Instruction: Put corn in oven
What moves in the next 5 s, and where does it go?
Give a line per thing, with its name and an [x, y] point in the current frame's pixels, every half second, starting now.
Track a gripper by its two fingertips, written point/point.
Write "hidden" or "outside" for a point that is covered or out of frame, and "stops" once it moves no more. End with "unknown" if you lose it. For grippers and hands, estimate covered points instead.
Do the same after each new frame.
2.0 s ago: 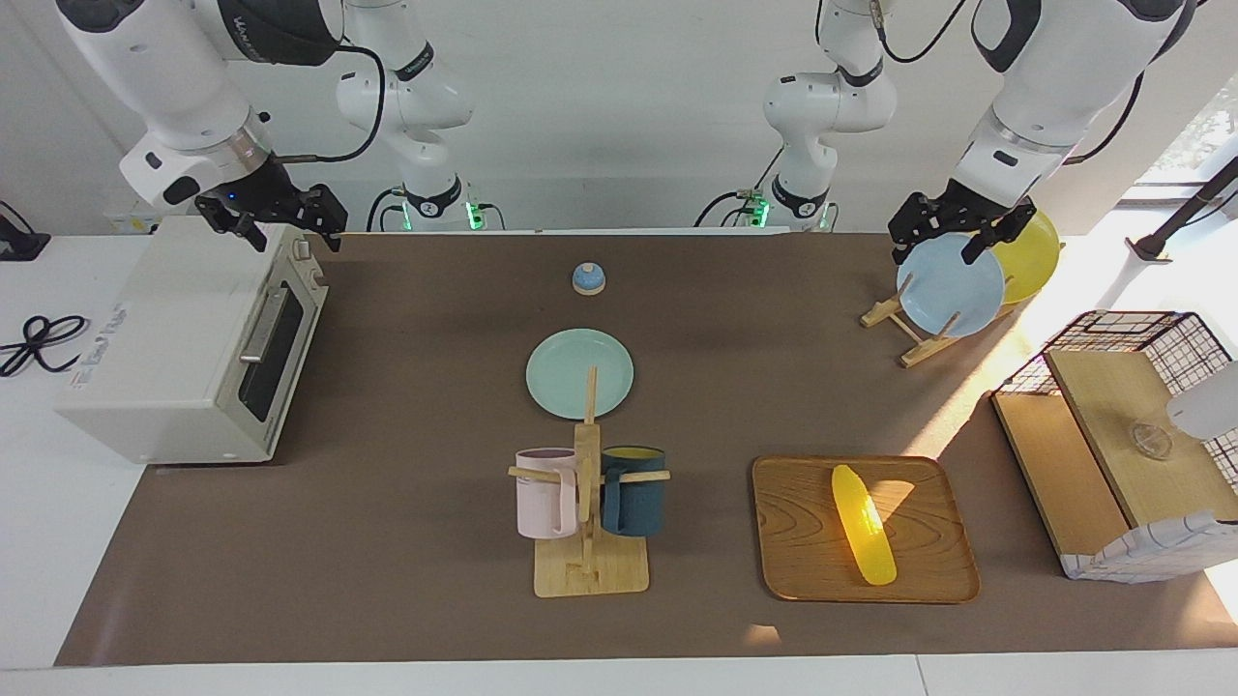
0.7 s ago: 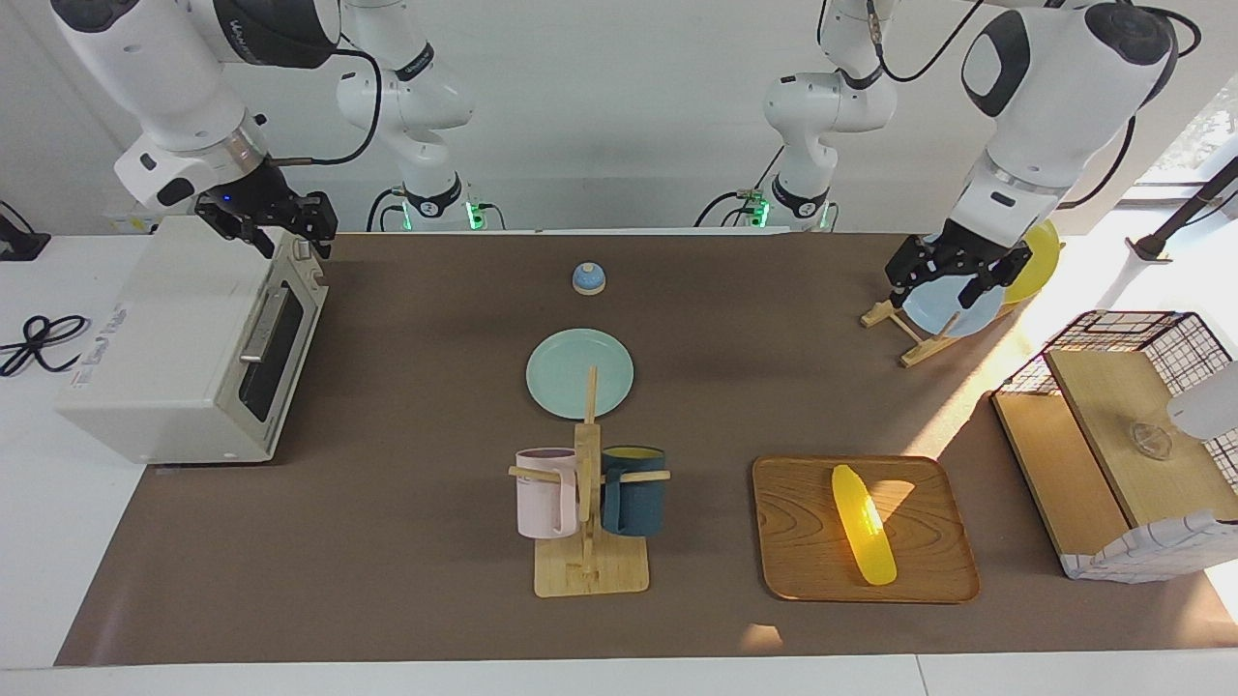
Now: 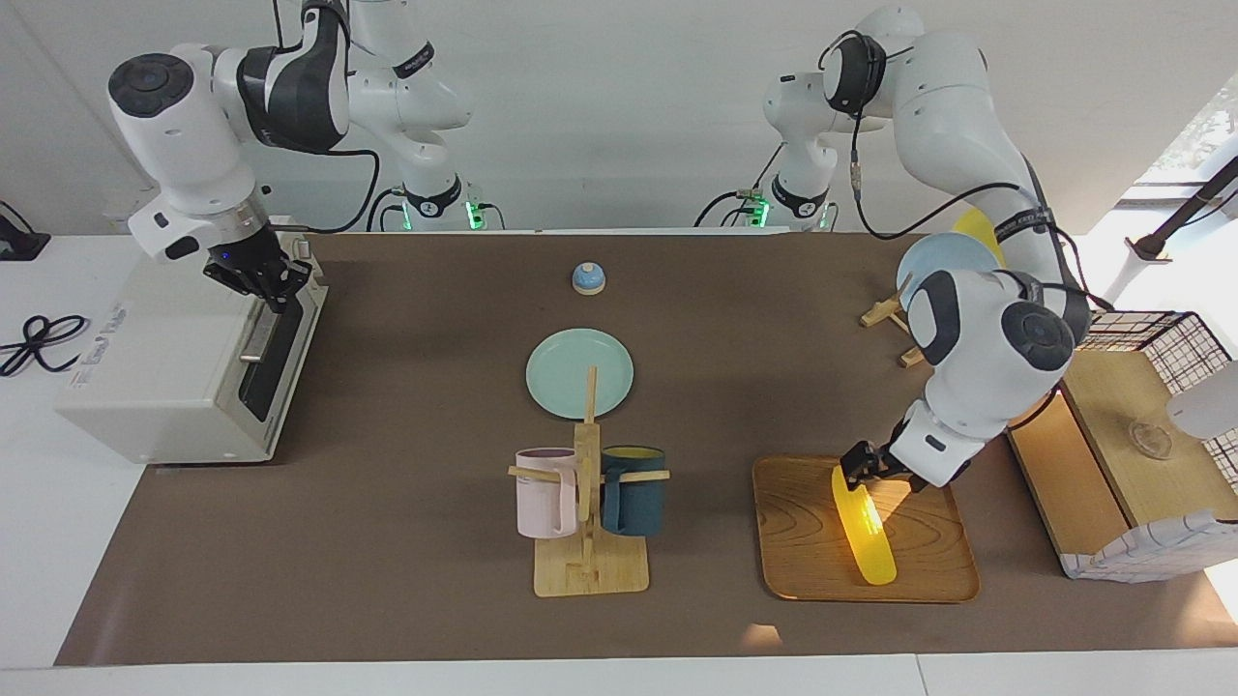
yellow corn cob: [863, 524] [863, 524] [863, 524] [862, 521] [849, 487] [773, 389] [652, 336] [585, 340] [573, 360] [578, 367] [585, 368]
oven door with glass window: [277, 350] [277, 350] [277, 350] [286, 352] [305, 361] [325, 376] [333, 379] stops
robot's left gripper: [858, 485]/[917, 485] [848, 524]/[909, 532] [839, 532]/[898, 540] [849, 537]/[884, 542] [847, 499]/[881, 503] [742, 381]/[776, 382] [618, 323]/[650, 325] [564, 343]/[593, 345] [553, 366]/[582, 368] [553, 368]/[592, 370] [615, 361]/[667, 359]
robot's right gripper: [279, 309]/[279, 309] [260, 307]/[261, 307] [262, 312]/[262, 312] [280, 316]/[281, 316] [342, 337]/[343, 337] [387, 372]/[387, 372] [392, 378]/[392, 378] [409, 382]/[410, 382] [389, 376]/[425, 374] [380, 370]/[435, 368] [392, 366]/[448, 363]

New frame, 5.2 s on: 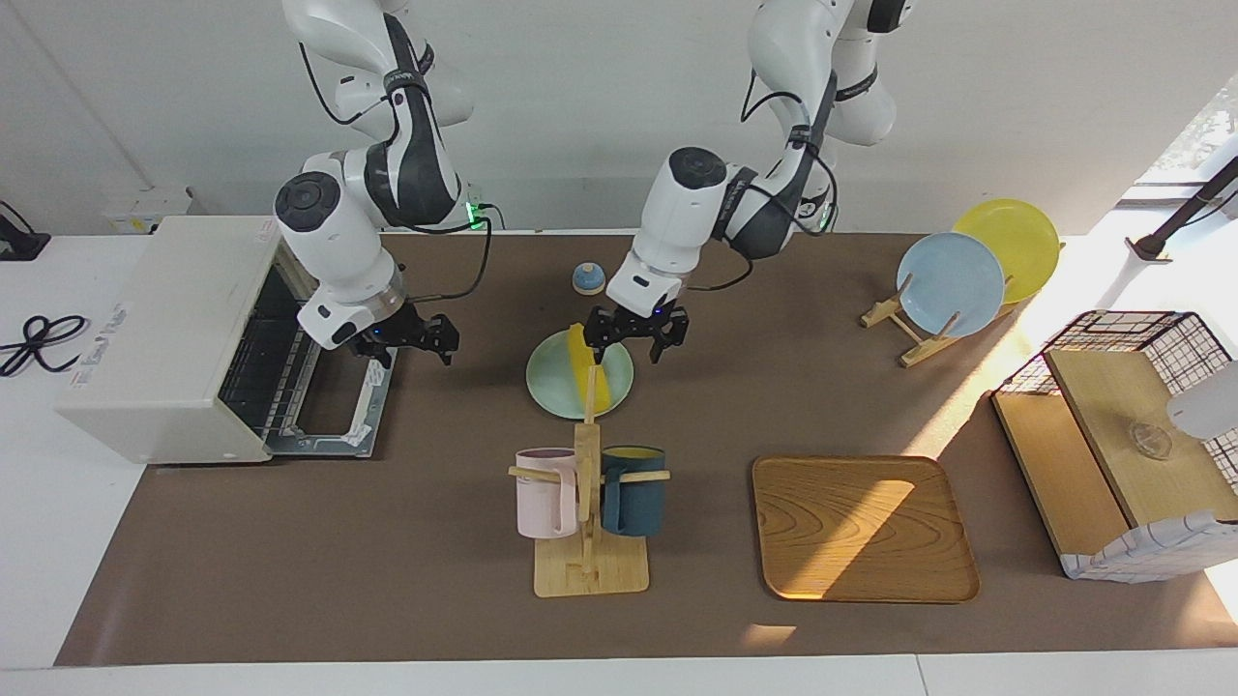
yellow corn cob: [586, 367] [582, 369] [582, 369] [582, 369] [561, 366] [495, 359] [373, 368] [296, 352] [259, 347] [259, 344] [277, 338]
pale green plate: [580, 373] [580, 373] [580, 373] [579, 373] [559, 369] [502, 359] [375, 371] [311, 356] [276, 348] stops
robot's left gripper: [656, 353]/[710, 351] [813, 350]/[874, 349] [858, 296]/[922, 293] [873, 257]/[939, 258] [862, 265]/[925, 269] stops
robot's right gripper: [415, 364]/[471, 359] [584, 357]/[639, 350] [617, 380]/[644, 376] [624, 372]/[633, 371] [610, 361]/[612, 361] [564, 351]/[566, 351] [424, 362]/[426, 362] [347, 330]/[348, 331] [326, 339]/[327, 339] [322, 341]/[331, 341] [325, 347]/[354, 347]

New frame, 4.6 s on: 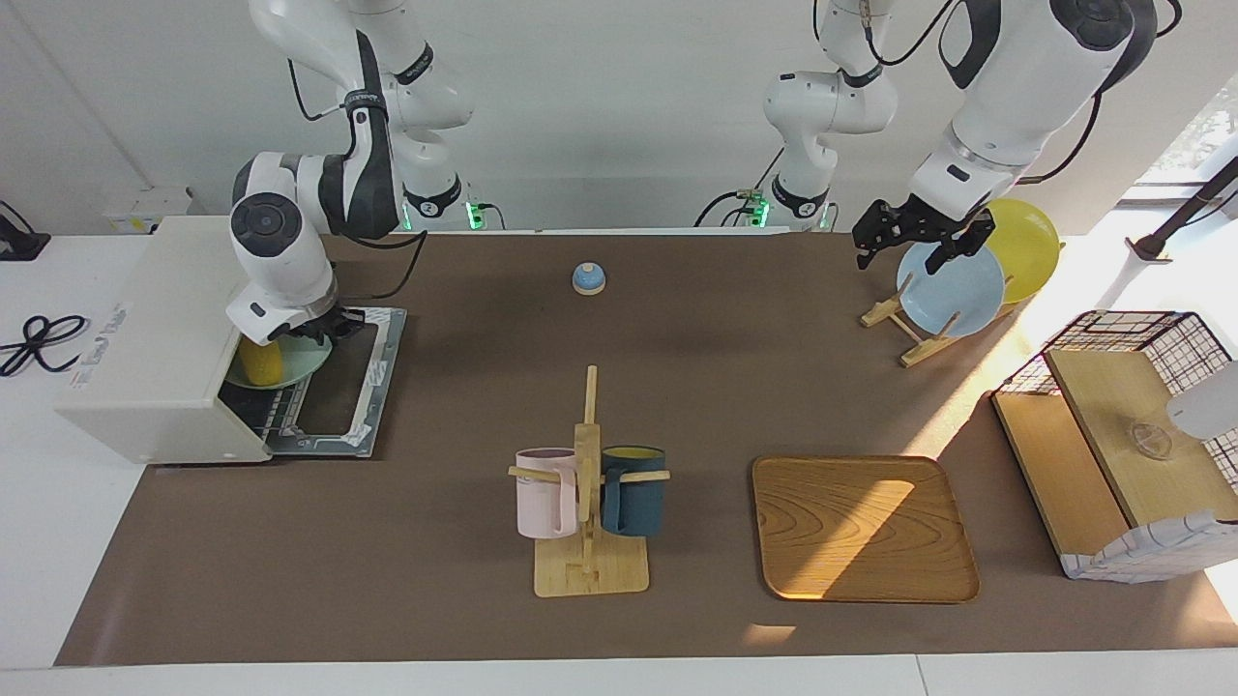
yellow corn cob: [261, 342] [283, 337] [286, 335] [286, 334] [286, 334] [286, 334] [255, 333] hidden hidden hidden hidden
oven door with glass window: [337, 381] [337, 381] [337, 381] [337, 381] [337, 381] [335, 379] [302, 360] [278, 350] stops
robot's right gripper: [317, 342]/[337, 342] [337, 349]/[364, 348] [402, 368]/[403, 368] [406, 383]/[406, 383] [400, 384]/[400, 384] [392, 379]/[392, 379] [341, 338]/[342, 338] [270, 306]/[271, 306] [266, 238]/[270, 238] [267, 242]/[298, 241] [245, 238]/[314, 235]

